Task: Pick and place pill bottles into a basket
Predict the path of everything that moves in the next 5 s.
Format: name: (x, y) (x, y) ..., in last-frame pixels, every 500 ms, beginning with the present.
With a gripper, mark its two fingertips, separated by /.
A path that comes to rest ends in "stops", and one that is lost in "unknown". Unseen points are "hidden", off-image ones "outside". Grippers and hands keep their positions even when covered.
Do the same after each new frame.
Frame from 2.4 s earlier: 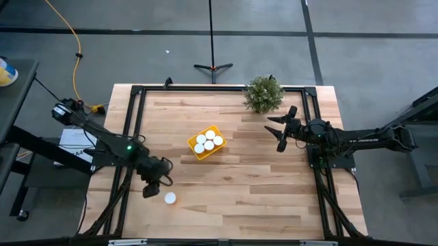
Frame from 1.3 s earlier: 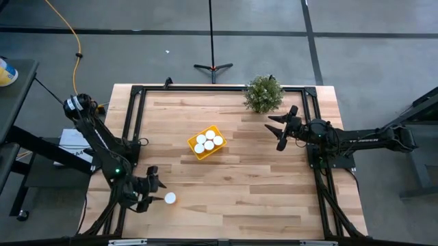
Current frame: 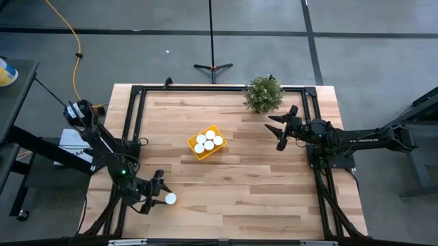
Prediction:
white-capped pill bottle: (171, 198) (174, 197) (174, 199) (174, 199) (174, 198) (178, 189) (189, 164) (192, 147) (192, 143) stops
robot's left gripper: (172, 192)/(168, 205) (178, 192)/(174, 204) (179, 195)/(174, 207) (179, 195)/(173, 206) (178, 197)/(173, 206) (182, 185)/(178, 195) (192, 158)/(191, 168) (193, 138)/(194, 148) stops

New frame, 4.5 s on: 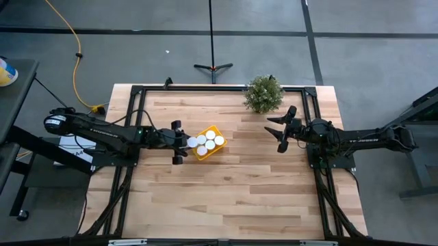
robot's left gripper: (193, 138)/(194, 147) (193, 138)/(194, 148) (193, 140)/(193, 150) (194, 140)/(193, 149) (195, 138)/(195, 147) (196, 138)/(195, 147) (196, 136)/(195, 150) (196, 136)/(196, 146) (190, 137)/(189, 140) (182, 137)/(182, 138) (175, 144)/(175, 145)

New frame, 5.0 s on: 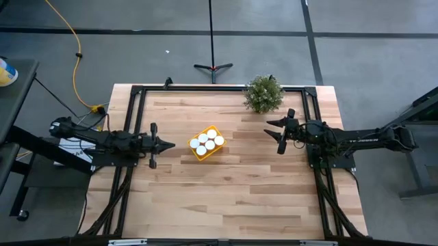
robot's right gripper: (264, 130)/(266, 123) (263, 130)/(265, 123) (263, 124)/(263, 123) (266, 140)/(266, 140) (268, 140)/(268, 140) (278, 134)/(278, 134) (277, 133)/(277, 133) (276, 134)/(276, 134) stops

